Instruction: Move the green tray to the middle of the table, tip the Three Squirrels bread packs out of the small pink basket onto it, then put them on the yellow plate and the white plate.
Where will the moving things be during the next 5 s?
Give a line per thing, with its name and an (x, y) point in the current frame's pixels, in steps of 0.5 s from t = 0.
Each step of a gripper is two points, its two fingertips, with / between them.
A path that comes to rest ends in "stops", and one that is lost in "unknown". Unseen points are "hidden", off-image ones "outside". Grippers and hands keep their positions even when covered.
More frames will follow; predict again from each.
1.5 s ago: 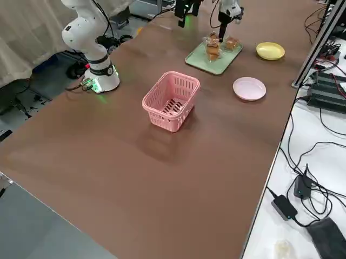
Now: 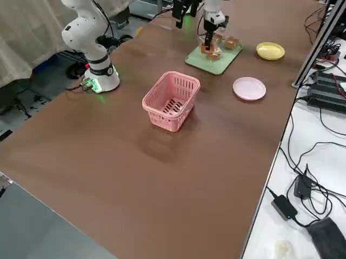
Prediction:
wrapped bread pack: (207, 48) (205, 51) (203, 54) (202, 57) stops
robot's left gripper: (208, 50)/(210, 46) (195, 54)/(197, 50) (198, 56)/(200, 52) (203, 59)/(204, 55) (202, 60)/(204, 52) (202, 60)/(204, 52) (205, 55)/(207, 48) (214, 43)/(217, 35) (215, 47)/(220, 38) (210, 55)/(217, 47) (209, 55)/(216, 48)

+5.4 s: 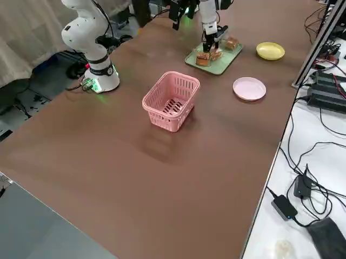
wrapped bread pack: (215, 54) (218, 56) (221, 59) (224, 62) (222, 63) (220, 64) (220, 65) stops
robot's left gripper: (209, 56)/(217, 48) (217, 58)/(223, 51) (222, 63)/(227, 56) (222, 65)/(227, 57) (220, 66)/(224, 59) (220, 67)/(224, 61) (220, 68)/(224, 61) (220, 67)/(223, 61) (220, 67)/(222, 61) (224, 63)/(226, 58) (232, 56)/(233, 50)

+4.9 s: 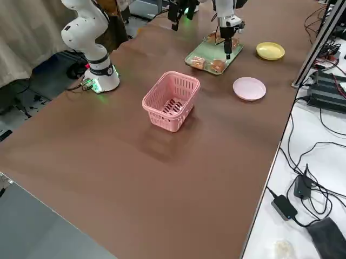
robot's left gripper: (229, 59)/(231, 53) (248, 38)/(249, 31) (264, 11)/(266, 3) outside outside outside outside (236, 24)/(241, 18) (230, 37)/(234, 31) (232, 43)/(237, 37) (232, 46)/(236, 39)
robot's right gripper: (175, 29)/(189, 19) (183, 31)/(195, 20) (185, 29)/(196, 19) (186, 29)/(197, 18) (196, 34)/(205, 23) (211, 51)/(218, 42) (217, 60)/(224, 52) (220, 64)/(227, 56) (221, 67)/(229, 59) (221, 67)/(229, 59) (222, 64)/(228, 56)

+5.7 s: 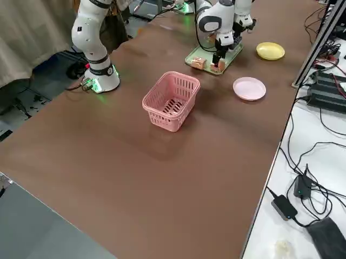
wrapped bread pack: (217, 66) (218, 66) (218, 66) (224, 63) (232, 59) (238, 70) (243, 80) (249, 91) stops
wrapped bread pack: hidden hidden (269, 42) (269, 45) (268, 49) stops
robot's left gripper: (234, 48)/(236, 43) (255, 38)/(255, 35) (272, 39)/(271, 35) (272, 45)/(271, 42) (272, 46)/(271, 41) (268, 43)/(267, 38) (228, 31)/(232, 26) (214, 35)/(221, 30) (212, 36)/(220, 31) (211, 37)/(219, 32) (210, 38)/(218, 33)
robot's right gripper: (216, 66)/(223, 58) (214, 68)/(221, 60) (215, 70)/(221, 62) (217, 68)/(221, 62) (230, 62)/(235, 57) (247, 74)/(251, 68) (250, 85)/(253, 80) (248, 88)/(255, 78) (246, 77)/(253, 67) (223, 62)/(230, 53) (207, 58)/(212, 53)

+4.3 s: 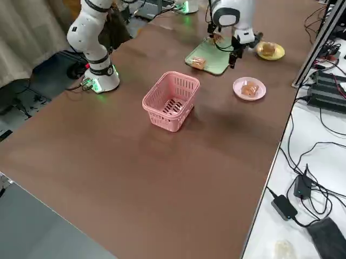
wrapped bread pack: (198, 63) (198, 63) (198, 63) (198, 63) (199, 63) (207, 59) (214, 56) (224, 55) (240, 65) (256, 76) (255, 80)
wrapped bread pack: (216, 38) (217, 38) (217, 37) (218, 37) (221, 36) (238, 33) (254, 30) (268, 28) (270, 35) (271, 42) (272, 44)
robot's left gripper: (212, 37)/(219, 32) (211, 38)/(218, 33) (210, 39)/(218, 34) (210, 41)/(217, 36) (214, 41)/(218, 38) (230, 33)/(233, 29) (252, 23)/(254, 18) (268, 29)/(269, 26) (272, 36)/(272, 32) (271, 41)/(271, 37) (271, 44)/(271, 40)
robot's right gripper: (233, 68)/(240, 58) (211, 58)/(217, 52) (205, 59)/(210, 54) (203, 62)/(208, 57) (201, 65)/(205, 61) (201, 65)/(204, 61) (206, 62)/(208, 59) (230, 56)/(233, 54) (253, 68)/(255, 66) (261, 75)/(261, 72) (260, 79)/(260, 76)

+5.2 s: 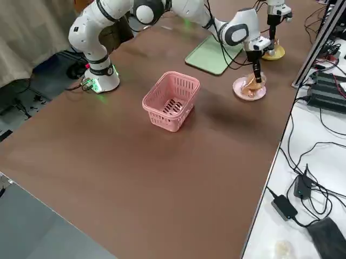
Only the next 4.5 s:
robot's left gripper: (271, 44)/(271, 41) (271, 44)/(271, 41) (270, 46)/(269, 41) (272, 44)/(271, 39) (274, 35)/(274, 29) outside outside outside outside outside
robot's right gripper: (260, 81)/(260, 78) (260, 81)/(260, 78) (258, 83)/(258, 78) (256, 85)/(256, 80) (255, 84)/(254, 77) (255, 80)/(255, 72) (253, 73)/(254, 66) (242, 46)/(247, 38) (218, 24)/(229, 13) (188, 16)/(200, 6)

